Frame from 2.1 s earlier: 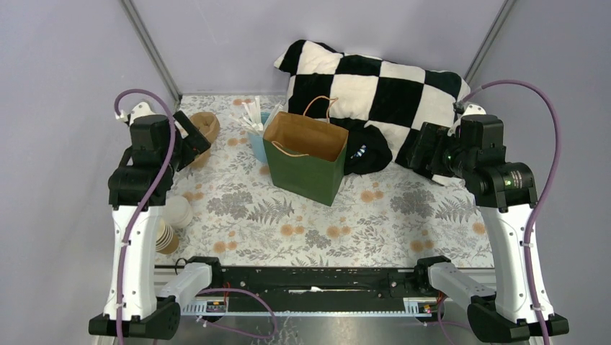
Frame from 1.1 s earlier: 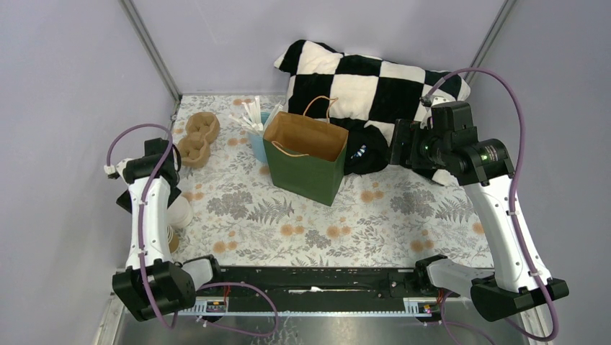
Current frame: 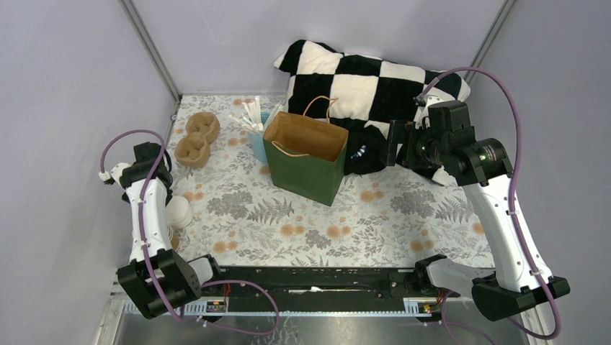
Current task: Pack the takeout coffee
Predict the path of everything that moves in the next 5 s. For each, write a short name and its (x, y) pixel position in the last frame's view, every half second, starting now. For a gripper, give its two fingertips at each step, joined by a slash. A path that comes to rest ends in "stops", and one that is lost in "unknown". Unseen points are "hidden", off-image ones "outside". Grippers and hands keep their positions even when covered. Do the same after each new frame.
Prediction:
brown paper cup: hidden hidden hidden (139, 229) hidden (251, 214) (264, 224) stops
robot's left gripper: (153, 217)/(157, 211) (154, 215)/(156, 213) (155, 216)/(155, 215) (144, 209)/(144, 209) (157, 173)/(157, 173) (270, 212)/(270, 212) (280, 218)/(282, 218) (253, 214)/(271, 211) (192, 199)/(215, 180) (176, 196)/(196, 178) (179, 200)/(189, 193)
robot's right gripper: (381, 157)/(410, 158) (379, 157)/(409, 158) (379, 157)/(408, 158) (376, 159)/(405, 159) (375, 159)/(404, 159) (379, 165)/(409, 164) (382, 170)/(412, 170) (382, 170)/(412, 170) (375, 171)/(404, 169) (362, 185)/(388, 180) (357, 196)/(382, 189)

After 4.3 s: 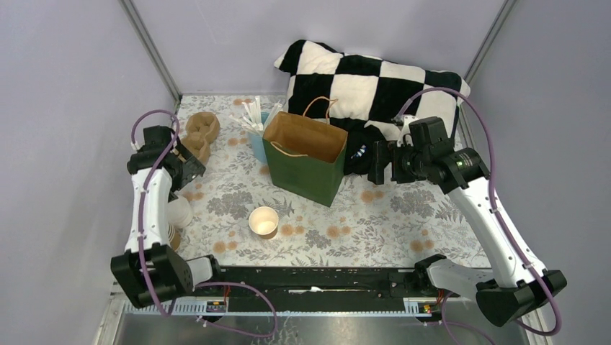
robot's left gripper: (178, 196)/(200, 176) (177, 197)/(192, 186) (183, 201)/(188, 197) (185, 204)/(187, 203) (183, 204)/(186, 202) (183, 204)/(183, 204) (178, 195)/(178, 195) (179, 199)/(179, 199) (178, 202)/(181, 199) (182, 210)/(190, 205) (185, 210)/(188, 209)
robot's right gripper: (369, 177)/(396, 174) (358, 197)/(382, 190) (357, 196)/(382, 188) (357, 197)/(381, 188) stops

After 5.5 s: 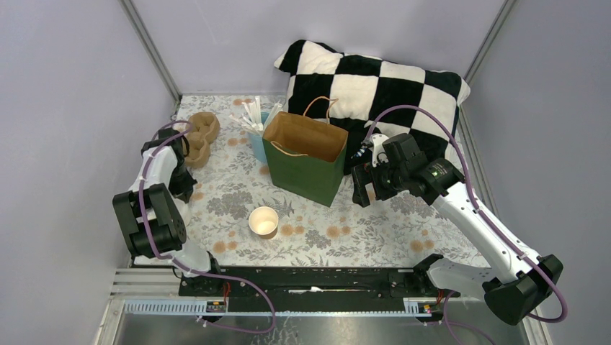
white cup lid: (176, 210) (174, 201) (184, 179) (211, 156) (267, 191) (326, 230) (363, 252) (362, 254) (363, 255) (360, 247) (351, 237)
robot's left gripper: (186, 202)/(186, 202) (181, 193)/(181, 193) (192, 169)/(192, 169) (214, 143)/(214, 143) (244, 127)/(244, 127) (245, 160)/(251, 154) (240, 182)/(255, 169) (237, 196)/(255, 180) (236, 203)/(255, 188) (236, 209)/(255, 194) (239, 224)/(255, 215)
robot's right gripper: (353, 200)/(377, 189) (353, 200)/(377, 189) (352, 198)/(376, 187) (343, 174)/(368, 167) (310, 139)/(327, 139) (318, 142)/(340, 142) (366, 222)/(395, 221) (351, 248)/(378, 244) (349, 254)/(375, 247) (351, 254)/(374, 247) (341, 231)/(364, 223)

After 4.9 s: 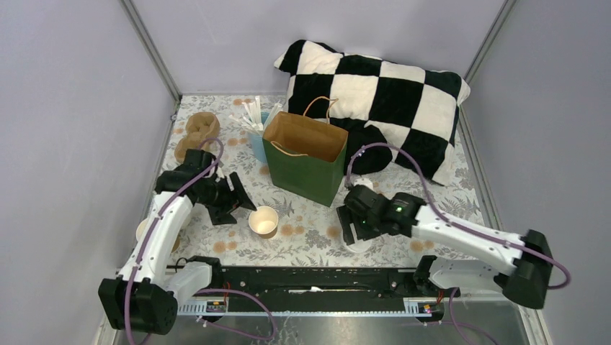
brown paper cup: (264, 222) (265, 222) (273, 220) (283, 224) stops
white cup lid: (358, 240) (323, 225) (287, 221) stops
robot's left gripper: (238, 221)/(255, 209) (246, 222)/(254, 218) (263, 223)/(265, 222) (271, 227)/(276, 226) (231, 217)/(255, 208) (188, 212)/(209, 194) (182, 209)/(204, 191) (183, 205)/(206, 187) stops
robot's right gripper: (346, 238)/(369, 231) (321, 232)/(340, 215) (286, 227)/(304, 206) (289, 232)/(305, 210) (286, 234)/(301, 213) (276, 228)/(290, 207) (278, 226)/(293, 205) (277, 228)/(291, 206) (277, 229)/(291, 206) (276, 229)/(291, 206) (275, 225)/(292, 201)

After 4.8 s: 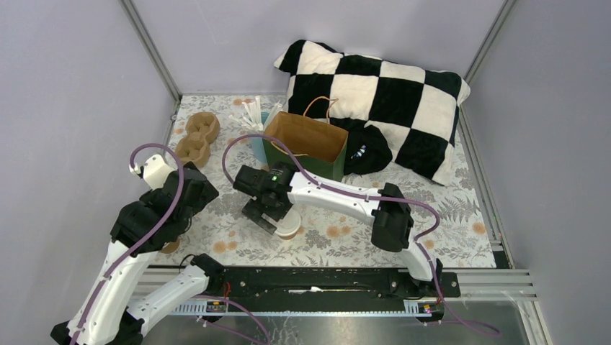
robot's left gripper: (181, 205)/(208, 186) (217, 214)/(242, 198) (262, 226)/(280, 217) (262, 220)/(274, 209) (267, 220)/(278, 210) (269, 218)/(277, 211) (272, 219)/(277, 213) (268, 222)/(277, 213) (266, 225)/(278, 213) (265, 225)/(277, 214) (258, 214)/(276, 199)
robot's right gripper: (274, 227)/(291, 203) (290, 228)/(309, 204) (313, 238)/(333, 230) (304, 223)/(319, 225) (296, 217)/(307, 221) (294, 216)/(304, 221) (294, 217)/(305, 223) (293, 218)/(305, 224) (291, 216)/(305, 222) (293, 214)/(307, 222) (296, 210)/(315, 212)

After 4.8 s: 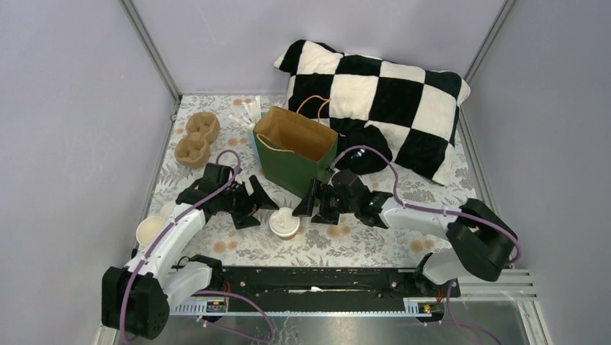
brown paper cup: (284, 225) (284, 225) (286, 225) (286, 225) (286, 225) (288, 225) (303, 230) (346, 216) (381, 192) stops
white cup lid: (284, 221) (283, 223) (284, 223) (285, 223) (286, 223) (288, 223) (303, 228) (346, 214) (381, 189) (385, 187) (387, 187)
robot's left gripper: (261, 222)/(278, 208) (236, 197)/(259, 182) (192, 178)/(216, 158) (189, 179)/(213, 158) (190, 178)/(214, 158) (190, 178)/(215, 158) (192, 178)/(217, 158) (197, 176)/(221, 157) (200, 175)/(225, 156) (201, 170)/(227, 151) (184, 152)/(206, 131)
robot's right gripper: (293, 213)/(311, 219) (292, 234)/(313, 216) (281, 235)/(298, 212) (279, 231)/(295, 208) (276, 231)/(291, 209) (277, 230)/(291, 209) (293, 234)/(305, 212) (336, 227)/(354, 210) (374, 186)/(397, 183) (373, 187)/(400, 183) (368, 160)/(397, 157)

